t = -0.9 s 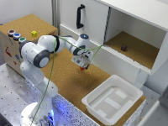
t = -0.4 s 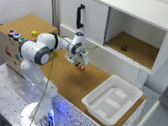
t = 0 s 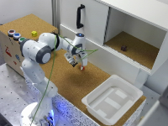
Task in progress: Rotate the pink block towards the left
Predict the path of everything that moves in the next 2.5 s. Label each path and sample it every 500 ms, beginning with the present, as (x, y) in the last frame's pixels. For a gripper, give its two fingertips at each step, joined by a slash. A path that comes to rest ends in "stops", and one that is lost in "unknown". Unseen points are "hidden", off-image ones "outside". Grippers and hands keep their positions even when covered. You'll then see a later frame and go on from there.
gripper: (83, 66)/(78, 60) (82, 65)/(79, 60) (83, 66)/(81, 60) (84, 66)/(82, 61) (84, 64)/(83, 62) (82, 62)/(80, 61)

